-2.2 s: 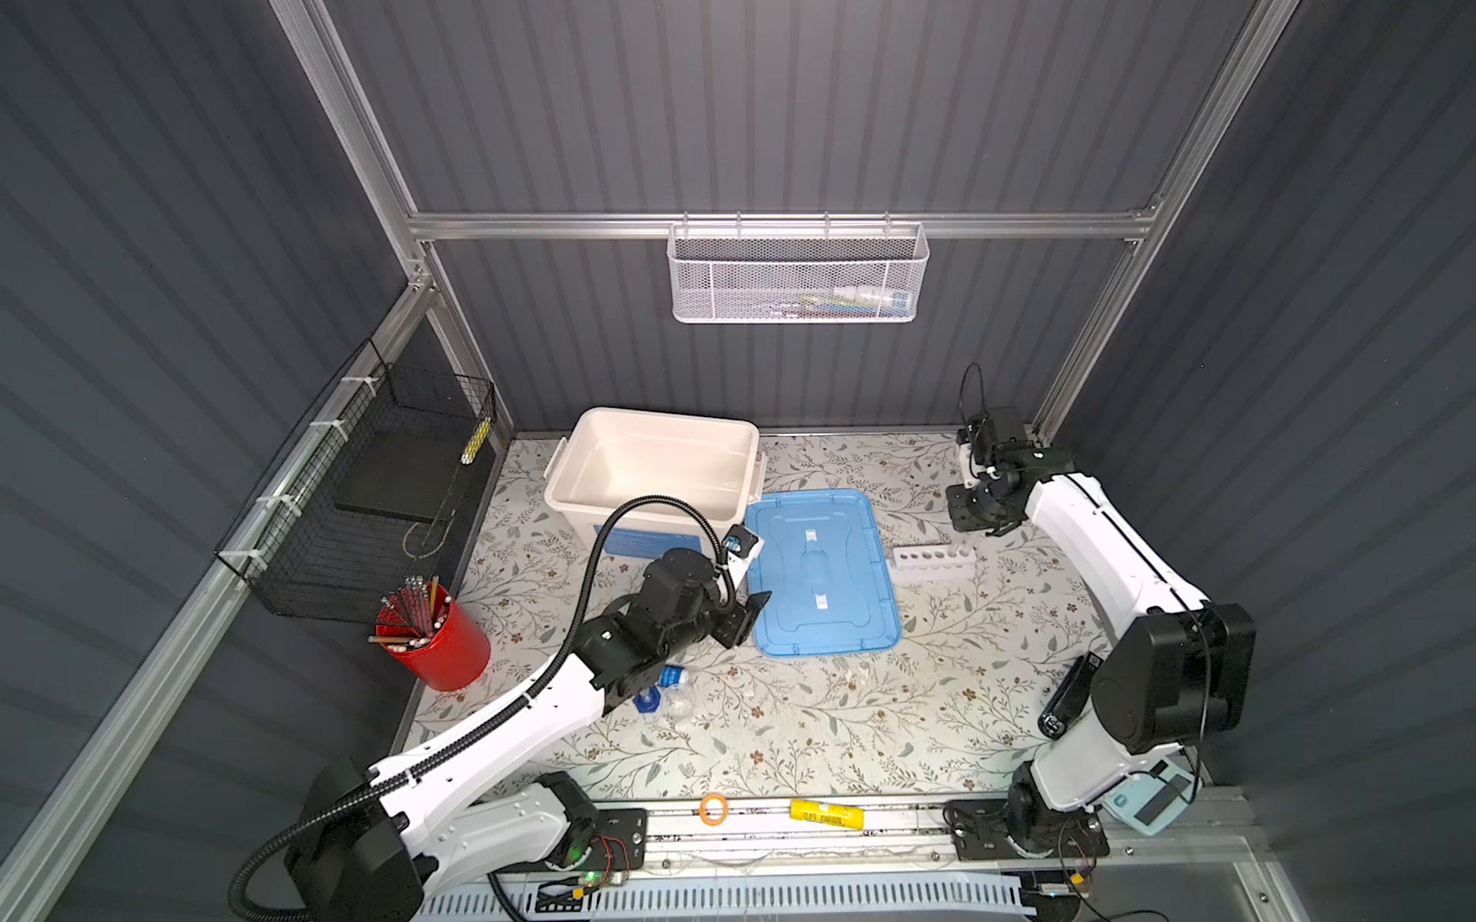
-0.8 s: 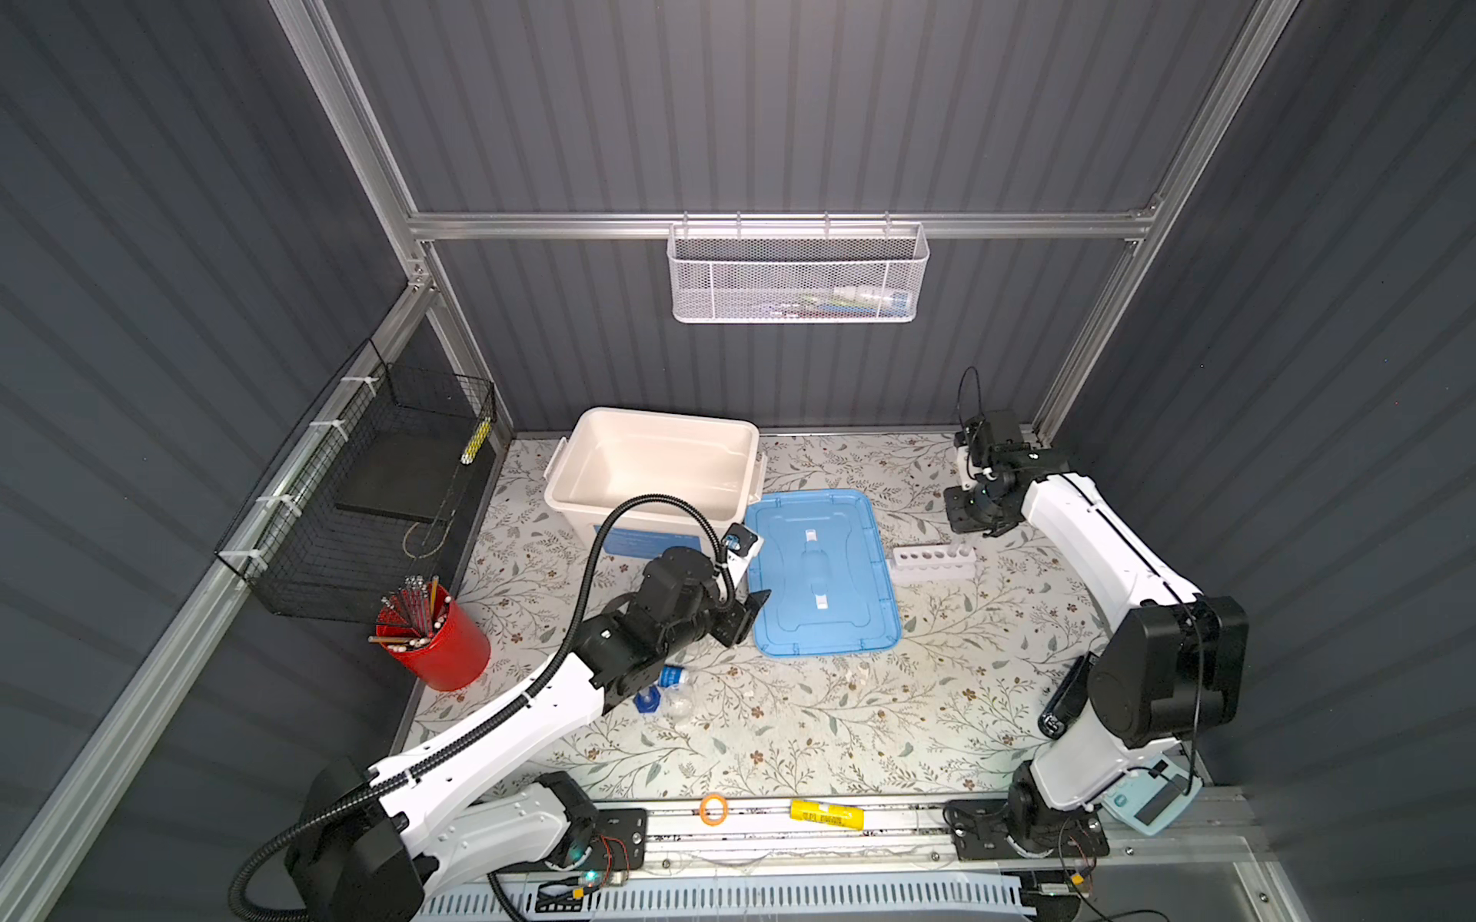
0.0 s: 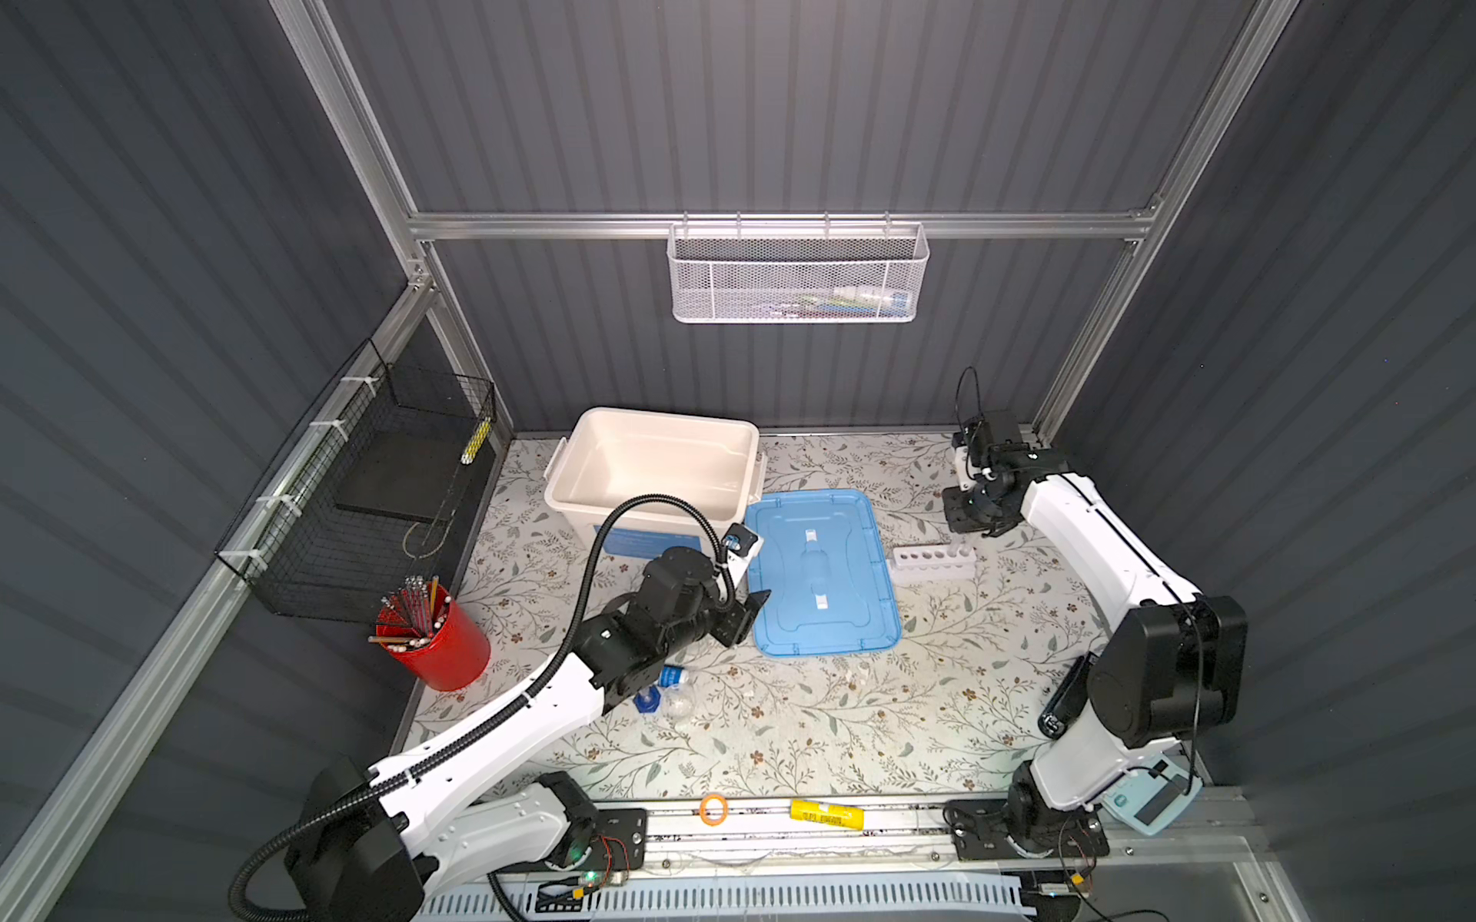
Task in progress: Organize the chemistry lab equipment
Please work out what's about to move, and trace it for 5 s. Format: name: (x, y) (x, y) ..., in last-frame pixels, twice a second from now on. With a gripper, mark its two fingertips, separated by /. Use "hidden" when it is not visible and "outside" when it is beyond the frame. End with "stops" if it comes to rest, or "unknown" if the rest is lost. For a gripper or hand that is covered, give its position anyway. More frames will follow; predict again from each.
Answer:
robot's left gripper: (733, 567)/(766, 592) (731, 566)/(765, 591) (717, 540)/(752, 563) (668, 516)/(705, 529) (633, 510)/(669, 513) (586, 495)/(621, 485) (569, 500)/(602, 486) (566, 503)/(597, 489) (563, 493)/(595, 479) stops
robot's right gripper: (958, 520)/(972, 518) (961, 505)/(978, 503) (942, 465)/(970, 461) (883, 479)/(914, 472) (849, 554)/(876, 550) (789, 497)/(823, 497) (744, 479)/(777, 482) (738, 483)/(768, 486) (723, 463)/(754, 466) (727, 476)/(756, 480) (728, 481)/(754, 484)

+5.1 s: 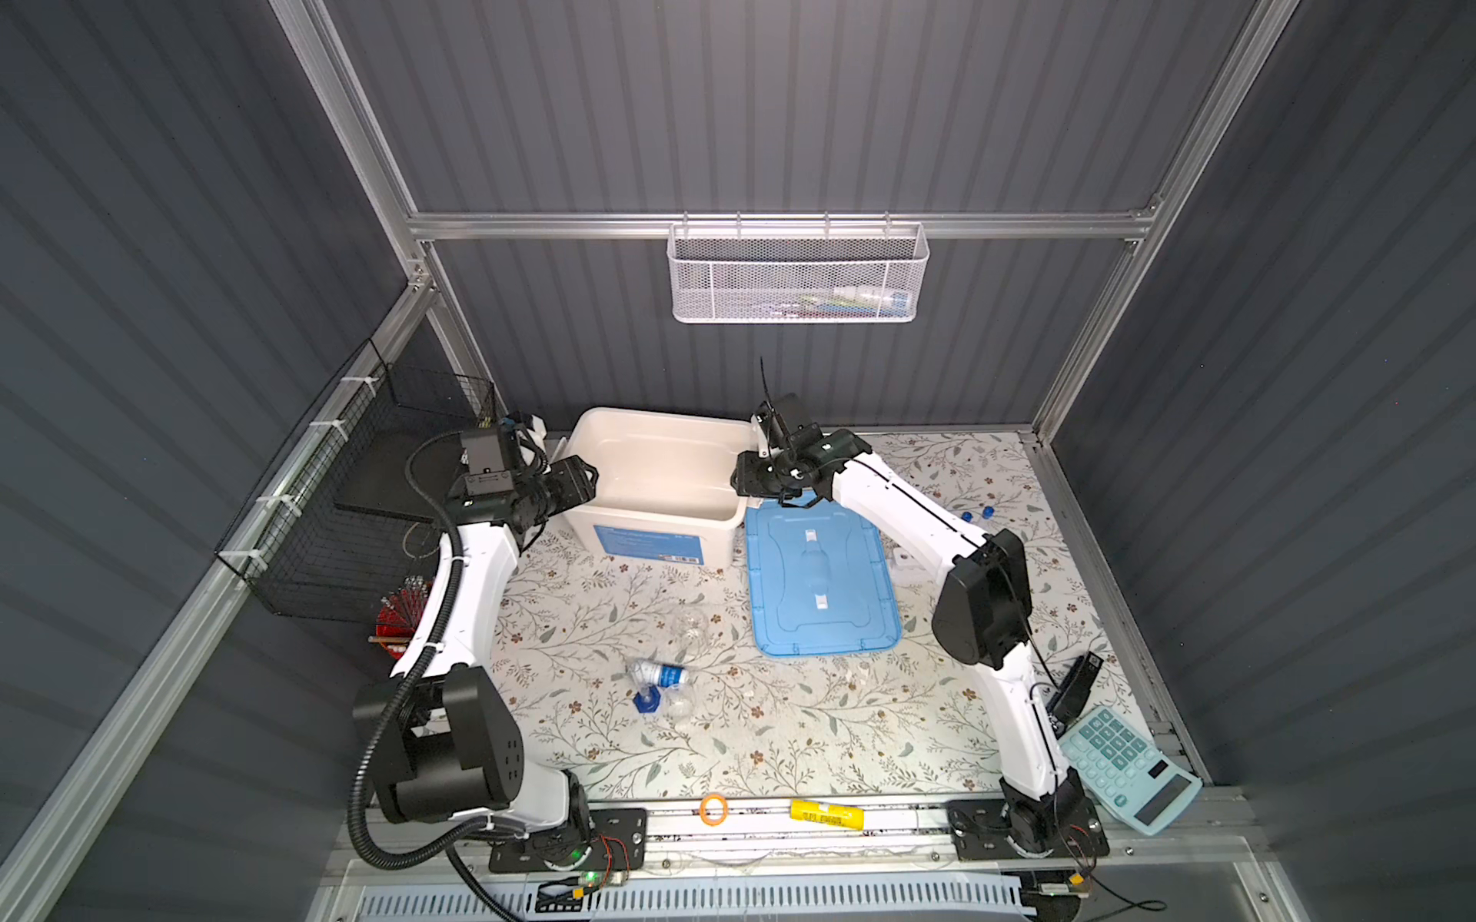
white plastic bin: (655, 484) (655, 484) (656, 502) (657, 521) (657, 521) (657, 526) stops
robot's right gripper: (731, 481)/(755, 484) (733, 484)/(752, 485) (732, 486)/(745, 485) (741, 496)/(752, 496) (749, 515)/(759, 514) (750, 522)/(759, 522) (753, 537)/(762, 538) (748, 546)/(764, 547) (739, 499)/(771, 495) (728, 583)/(751, 568) (726, 629)/(749, 619)

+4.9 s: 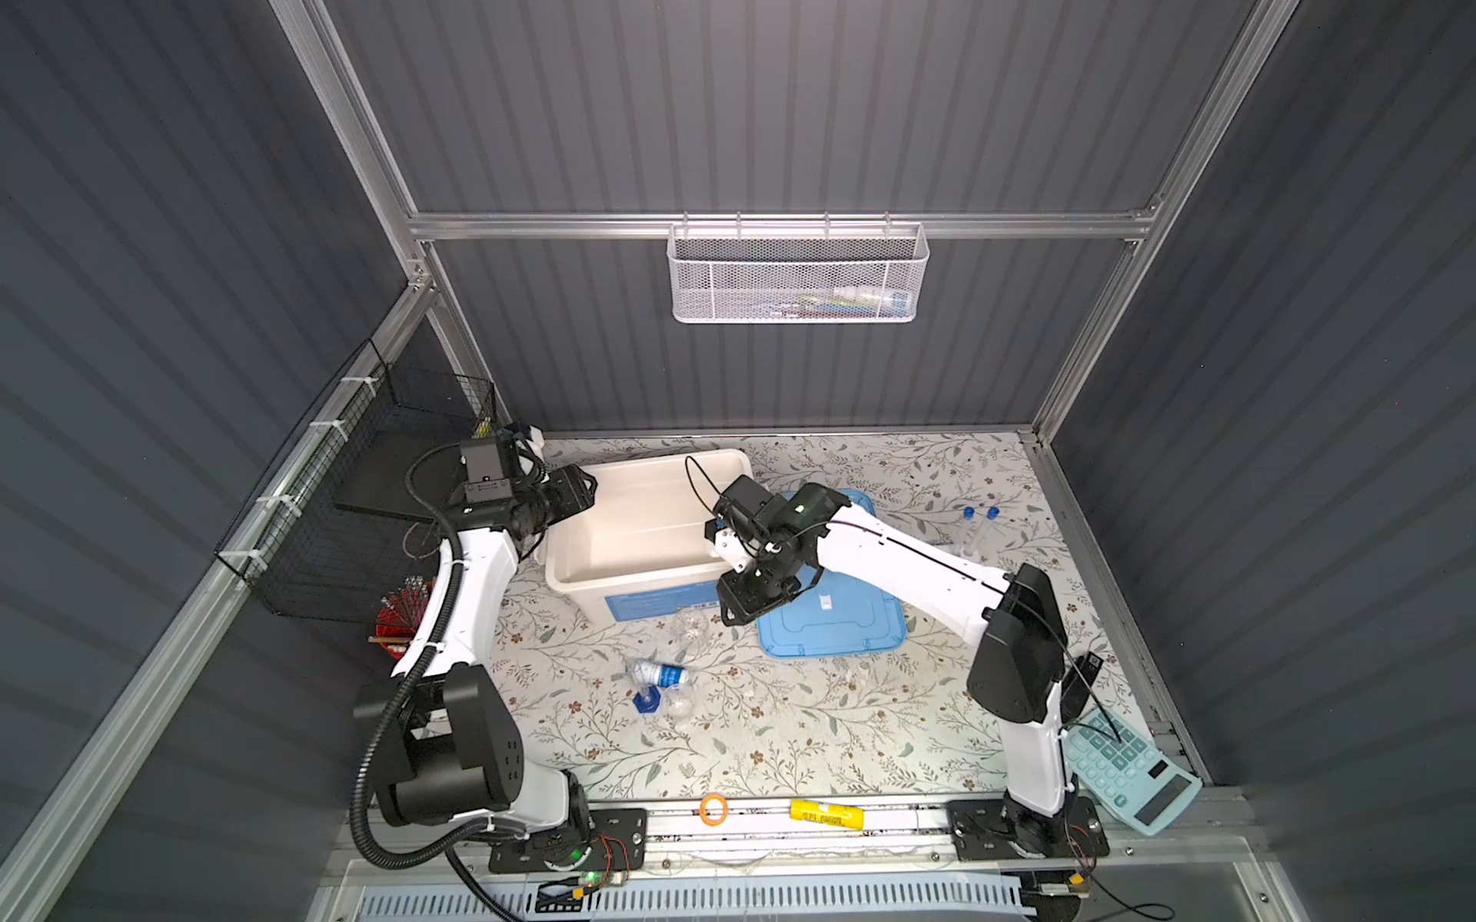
robot's left gripper: (564, 495)/(594, 482) (582, 494)/(616, 487) (582, 521)/(619, 518) (586, 550)/(624, 548) (581, 553)/(618, 551) (580, 554)/(617, 552) (580, 558)/(618, 556) (579, 557)/(616, 555) (582, 561)/(618, 559) (579, 561)/(615, 554) (553, 545)/(588, 530)
robot's right gripper: (725, 623)/(747, 611) (716, 611)/(739, 606) (705, 614)/(724, 610) (696, 618)/(714, 614) (699, 617)/(713, 614) (703, 625)/(718, 621) (718, 631)/(733, 624) (723, 674)/(735, 658) (707, 678)/(717, 665) (724, 620)/(736, 611) (739, 528)/(762, 519)

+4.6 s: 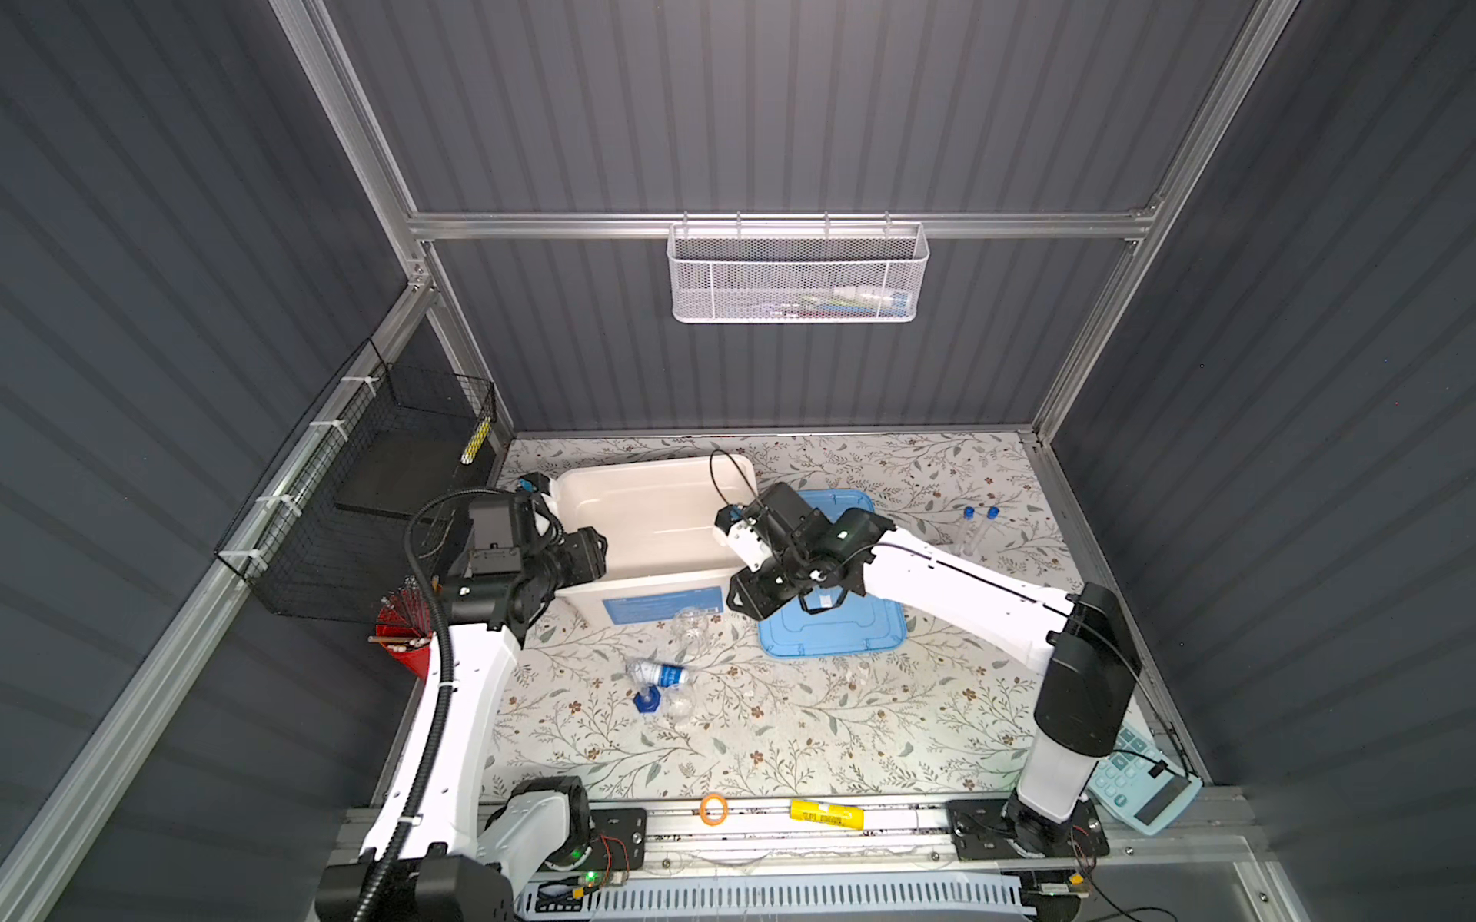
white plastic bin: (657, 537) (657, 537) (657, 537) (660, 536) (665, 535) (678, 532) (688, 529) (701, 525) stops
blue plastic lid: (828, 572) (828, 572) (828, 572) (830, 572) (833, 572) (843, 570) (851, 569) (862, 569) stops
white test tube rack: (936, 560) (936, 560) (936, 560) (938, 560) (942, 560) (953, 560) (962, 560) (973, 560) stops
blue-capped test tube: (962, 532) hidden (962, 532) (964, 532) (967, 532) (978, 531) (987, 530) (998, 530) stops
blue-capped test tube: (982, 532) (982, 532) (982, 532) (984, 532) (988, 532) (999, 531) (1008, 530) (1021, 530) stops
robot's left gripper: (566, 551)/(603, 542) (553, 545)/(588, 529) (545, 543)/(580, 527) (547, 543)/(582, 528) (564, 538)/(596, 524) (583, 526)/(615, 514) (587, 521)/(618, 509) (603, 516)/(634, 505) (612, 514)/(642, 503) (594, 489)/(629, 479) (559, 494)/(599, 483)
robot's right gripper: (730, 605)/(743, 595) (740, 514)/(763, 506) (743, 514)/(767, 506) (749, 523)/(772, 515) (755, 519)/(778, 512) (765, 510)/(787, 503) (768, 506)/(790, 499) (778, 501)/(800, 495) (786, 491)/(813, 483) (776, 470)/(809, 460) (725, 613)/(755, 594)

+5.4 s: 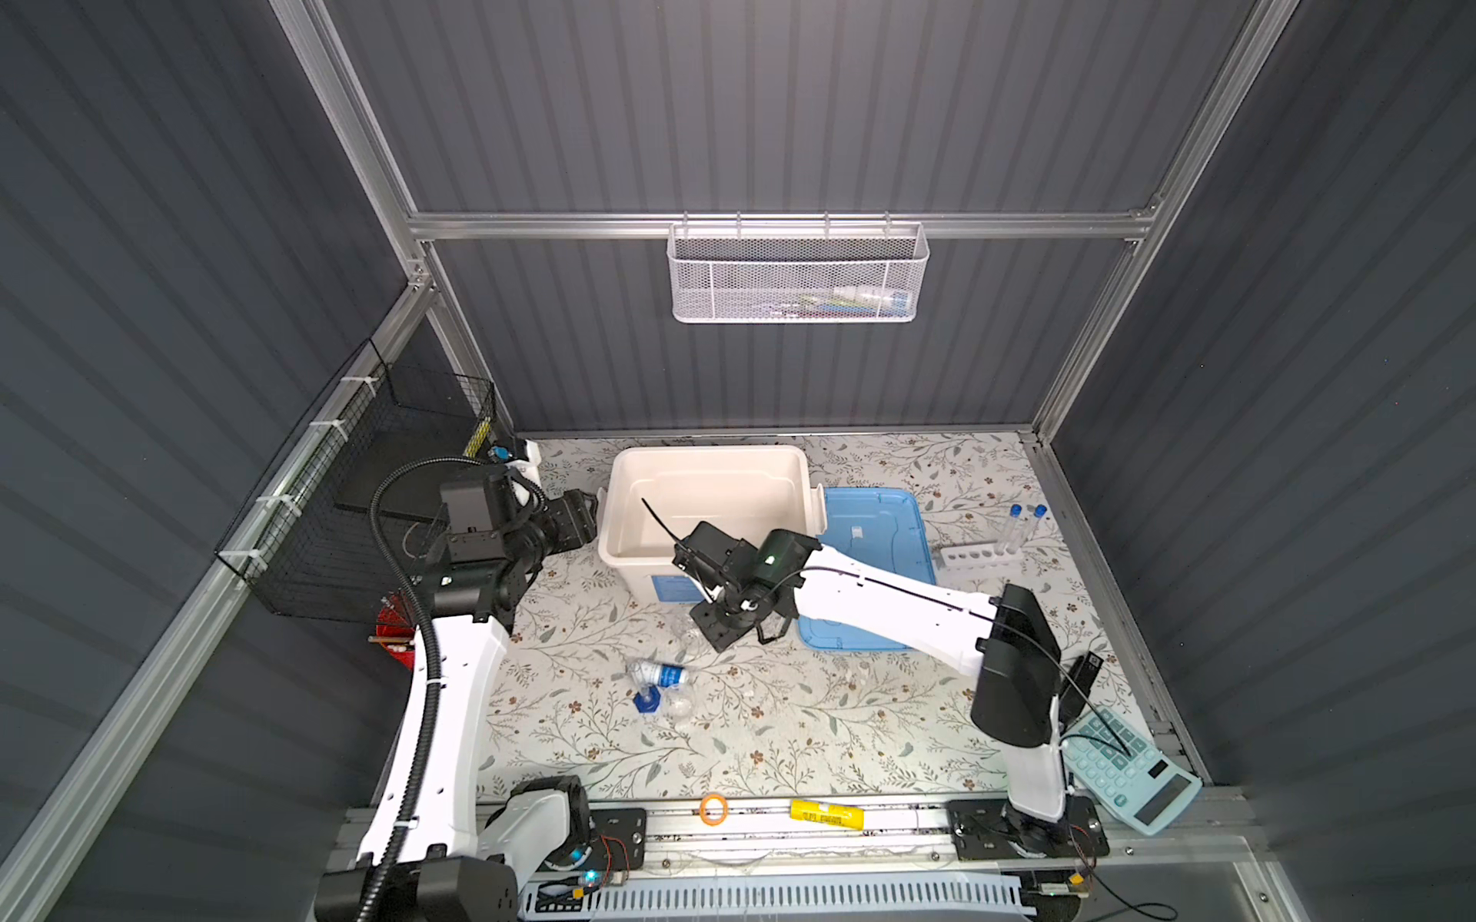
robot's left gripper: (554, 510)/(595, 500) (549, 518)/(590, 507) (521, 528)/(561, 512) (516, 527)/(557, 512) (537, 524)/(575, 513) stops
robot's right gripper: (705, 634)/(730, 615) (689, 631)/(709, 610) (664, 643)/(680, 622) (661, 640)/(675, 620) (667, 642)/(681, 623) (668, 639)/(682, 621) (672, 645)/(684, 630) (672, 641)/(680, 629) (673, 639)/(680, 630) stops

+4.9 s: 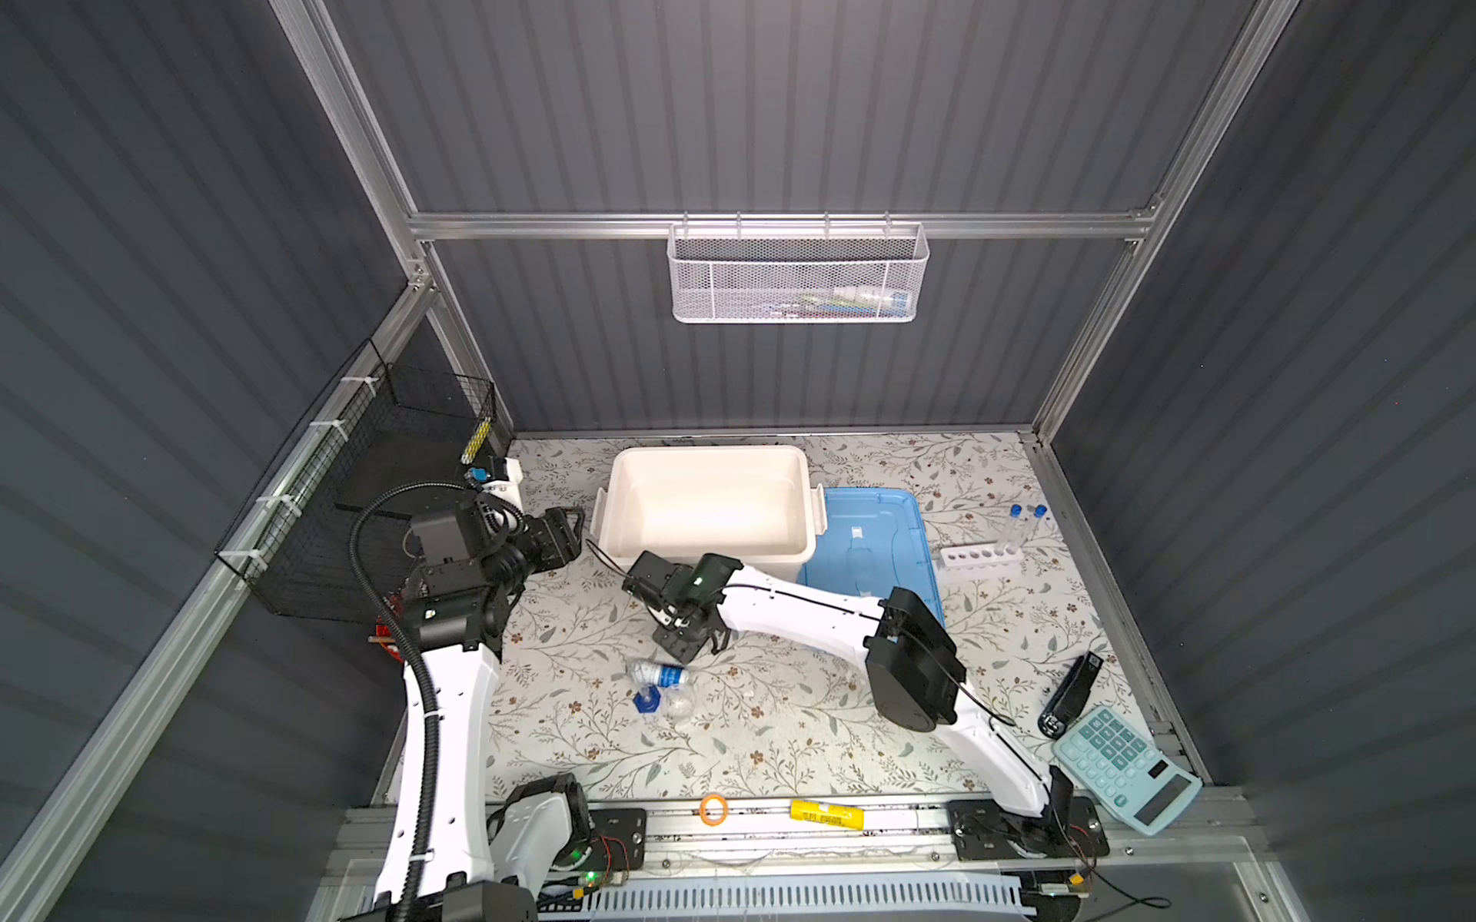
robot's left gripper: (543, 522)/(581, 512) (544, 522)/(581, 512) (546, 519)/(583, 511) (575, 512)/(613, 508) (585, 497)/(623, 495) stops
robot's right gripper: (683, 637)/(686, 632) (682, 626)/(685, 623) (696, 624)/(699, 620) (706, 566)/(710, 562) (729, 499)/(733, 496) (740, 473)/(744, 471) (734, 498)/(738, 496) (737, 508)/(741, 506) (737, 509)/(741, 506) (730, 519)/(733, 515) (730, 530)/(734, 526)

